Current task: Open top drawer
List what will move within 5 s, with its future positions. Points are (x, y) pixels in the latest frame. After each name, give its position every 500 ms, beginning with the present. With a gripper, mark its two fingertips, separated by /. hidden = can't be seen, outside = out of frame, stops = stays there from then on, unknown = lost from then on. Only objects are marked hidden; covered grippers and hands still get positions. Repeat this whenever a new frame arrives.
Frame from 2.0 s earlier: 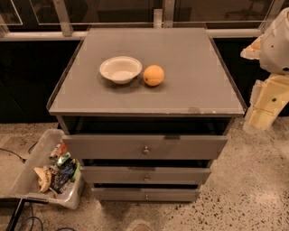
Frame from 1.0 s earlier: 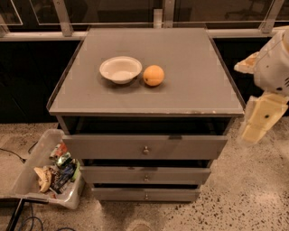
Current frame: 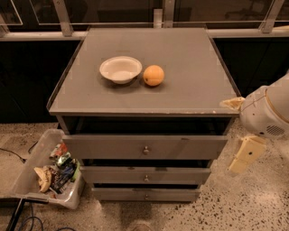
robot gripper with tan fingers: (220, 104)/(230, 173) (199, 118)/(206, 181) (186, 129)/(191, 187) (184, 128)/(185, 186) (184, 125)/(183, 184) (184, 128)/(181, 181) (185, 128)/(178, 176) (184, 128)/(177, 172) (184, 130)/(177, 163) (183, 131)/(178, 152) (182, 133)/(178, 148)

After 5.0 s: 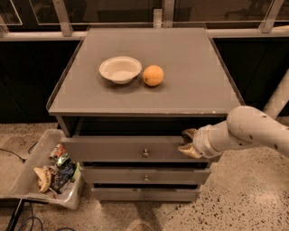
gray top drawer: (144, 136) (144, 137) (144, 138) (144, 138) (144, 139) (144, 139) (144, 140) (144, 143) stops
robot gripper with tan fingers: (182, 133)/(178, 148) (181, 135)/(178, 149) (181, 136)/(178, 151) (180, 137)/(177, 154) (180, 137)/(176, 156) (180, 138)/(176, 157) (180, 139)/(177, 153) (182, 142)/(179, 157) (181, 144)/(178, 160) (181, 145)/(179, 161) (184, 145)/(180, 168)

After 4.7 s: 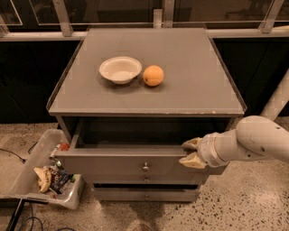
gray top drawer: (144, 144) (144, 145) (144, 145) (144, 149) (144, 150) (144, 151) (144, 152) (144, 152) (144, 153) (143, 157) (143, 159)
robot gripper with tan fingers: (182, 145)/(179, 161) (186, 145)/(180, 171) (190, 144)/(182, 181) (191, 151)/(186, 172) (190, 154)/(186, 171) (190, 156)/(186, 173) (189, 157)/(186, 174) (189, 158)/(186, 176) (190, 159)/(186, 182) (189, 167)/(187, 185) (188, 172)/(187, 190)

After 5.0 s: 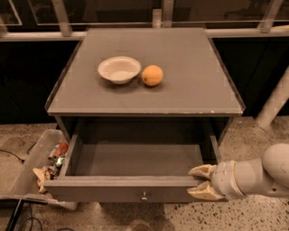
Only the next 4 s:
gray top drawer: (143, 159) (143, 160) (143, 160) (143, 160) (143, 162) (143, 164) stops
robot gripper with tan fingers: (188, 172)/(187, 190) (189, 173)/(188, 191) (189, 174)/(188, 192) (189, 175)/(188, 193) (190, 178)/(189, 197) (191, 182)/(189, 201) (192, 184)/(190, 203) stops

